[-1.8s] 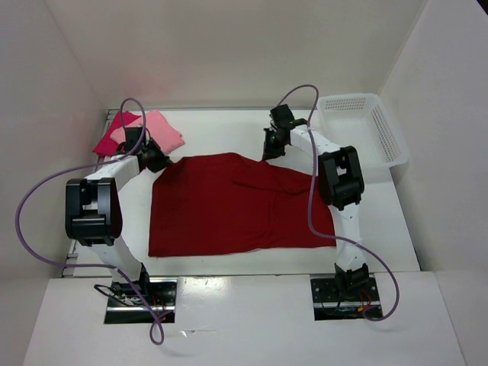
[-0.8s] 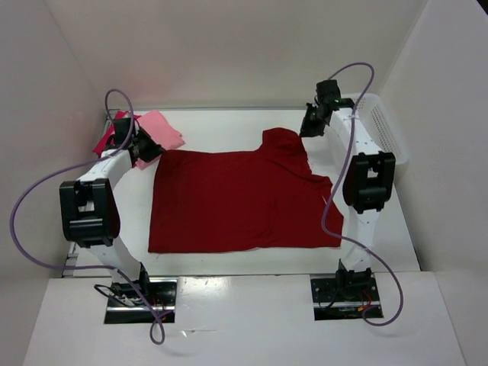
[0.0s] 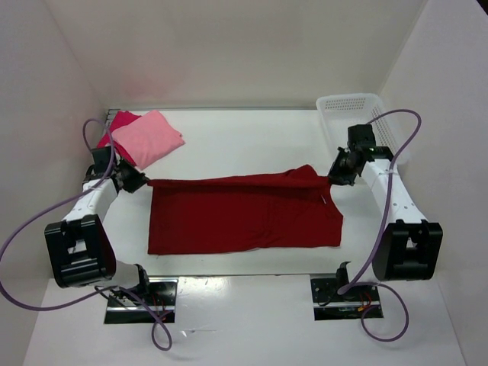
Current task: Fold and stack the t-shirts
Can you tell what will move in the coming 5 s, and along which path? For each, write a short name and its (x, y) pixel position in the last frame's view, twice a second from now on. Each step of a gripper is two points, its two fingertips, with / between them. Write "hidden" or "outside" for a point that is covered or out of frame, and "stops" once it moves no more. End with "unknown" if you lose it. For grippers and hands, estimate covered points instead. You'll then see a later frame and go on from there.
robot's left gripper: (148, 179)/(148, 179) (148, 191)/(148, 191) (142, 198)/(144, 197) (163, 186)/(164, 185) (205, 198)/(206, 198) (207, 199)/(208, 198) (208, 198)/(208, 198) (207, 198)/(207, 197) (205, 186)/(206, 186) (226, 191)/(226, 191) (260, 215)/(270, 216)
robot's right gripper: (329, 182)/(329, 182) (330, 199)/(330, 199) (331, 205)/(332, 206) (296, 202)/(297, 203) (275, 196)/(283, 198) (280, 198)/(286, 199) (281, 198)/(281, 198) (275, 222)/(275, 222) (270, 225)/(272, 225) (301, 191)/(310, 195) (305, 188)/(313, 192)

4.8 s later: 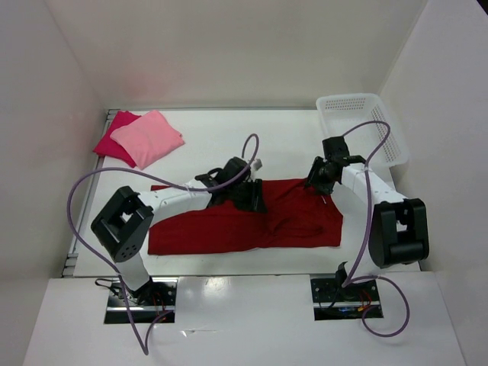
robot's left gripper: (257, 210)/(265, 210) (261, 221)/(274, 220) (260, 228)/(275, 225) (265, 227)/(275, 223) (273, 228)/(275, 227) (273, 223)/(273, 223) (270, 214)/(285, 214) (268, 226)/(276, 227) (274, 225)/(274, 225) (255, 236)/(266, 237) (236, 209)/(251, 206)
robot's right gripper: (305, 188)/(314, 192) (303, 187)/(308, 190) (303, 187)/(307, 189) (302, 186)/(306, 188) (303, 185)/(306, 187) (310, 186)/(310, 186) (310, 183)/(310, 183) (309, 185)/(309, 185) (310, 186)/(310, 186) (315, 192)/(319, 194) (314, 194)/(319, 196)

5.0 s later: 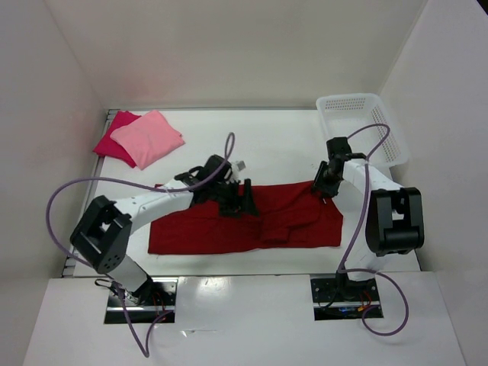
dark red t-shirt: (245, 218) (245, 218) (235, 214) (228, 210) (228, 210) (228, 210) (228, 209) stops
white plastic basket: (362, 130) (362, 130) (358, 126) (355, 123) stops
robot's left gripper: (242, 217)/(258, 215) (192, 190)/(203, 182) (173, 198)/(180, 190) (154, 186)/(160, 178) (207, 182)/(210, 181) (223, 199)/(225, 198) (208, 197)/(211, 196) (197, 193)/(200, 190) (200, 187)/(203, 185) (208, 194)/(210, 192) (208, 196)/(211, 194)
robot's right gripper: (313, 193)/(319, 196) (314, 189)/(320, 192) (304, 183)/(304, 183) (290, 162)/(294, 164) (302, 186)/(302, 186) (289, 207)/(296, 211) (293, 194)/(293, 194) (290, 174)/(297, 178) (291, 205)/(293, 206) (285, 211)/(290, 214) (290, 212)/(290, 212)

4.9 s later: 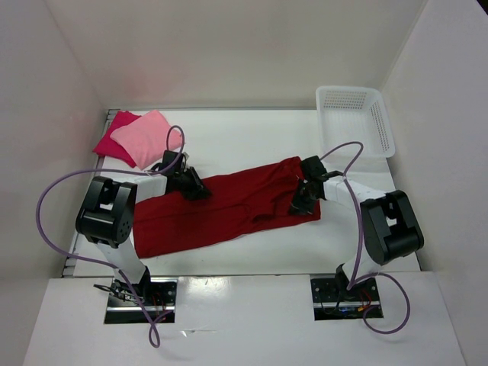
robot's left gripper: (208, 196)/(211, 194) (203, 193)/(206, 191) (201, 192)/(204, 190) (209, 177)/(213, 175) (213, 188)/(217, 186) (204, 186)/(207, 184) (202, 187)/(205, 185) (202, 187)/(205, 185) (198, 188)/(201, 185) (192, 184)/(196, 180) (242, 207)/(249, 205)
robot's right gripper: (289, 212)/(290, 212) (301, 202)/(301, 202) (310, 219)/(313, 220) (297, 179)/(297, 179) (298, 157)/(301, 159) (296, 160)/(298, 161) (288, 153)/(292, 155) (287, 158)/(287, 158) (287, 146)/(288, 146) (287, 145)/(289, 146) (276, 172)/(281, 174)

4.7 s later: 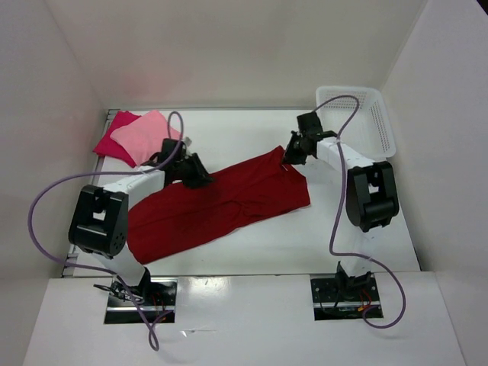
dark red t-shirt: (220, 204) (220, 204) (220, 204) (220, 204) (219, 203) (219, 203) (219, 203) (207, 189) stops
robot's left gripper: (209, 184)/(214, 181) (245, 214)/(253, 212) (246, 213)/(251, 211) (249, 211)/(249, 211) (242, 224)/(248, 220) (242, 207)/(245, 205) (215, 181)/(215, 181) (215, 178)/(215, 178) (209, 182)/(209, 182) (200, 180)/(200, 180) (201, 178)/(201, 178)
robot's right gripper: (282, 162)/(282, 162) (276, 170)/(281, 172) (275, 171)/(280, 173) (275, 169)/(280, 171) (274, 166)/(279, 168) (276, 165)/(281, 167) (271, 182)/(271, 182) (249, 139)/(249, 139) (247, 131)/(254, 133) (224, 214)/(233, 216) (222, 207)/(228, 209)

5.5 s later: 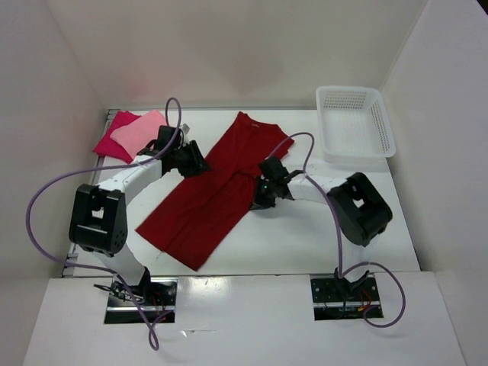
dark red t-shirt: (217, 190) (234, 197) (231, 194) (227, 191) (224, 188) (231, 189) (238, 189) (238, 189) (238, 189) (239, 186) (242, 178)
robot's left gripper: (203, 172)/(210, 169) (210, 157)/(222, 153) (230, 143)/(234, 142) (230, 132)/(230, 132) (202, 142)/(209, 136) (207, 163)/(208, 162) (198, 219)/(198, 219) (193, 255)/(207, 247) (201, 263)/(207, 259) (203, 270)/(203, 270) (210, 212)/(210, 212)
robot's right gripper: (250, 208)/(250, 208) (273, 211)/(279, 213) (272, 206)/(279, 209) (270, 205)/(278, 208) (256, 205)/(265, 209) (269, 203)/(269, 203) (274, 205)/(282, 209) (271, 241)/(281, 247) (271, 252)/(274, 253) (267, 267)/(267, 267) (277, 207)/(277, 207)

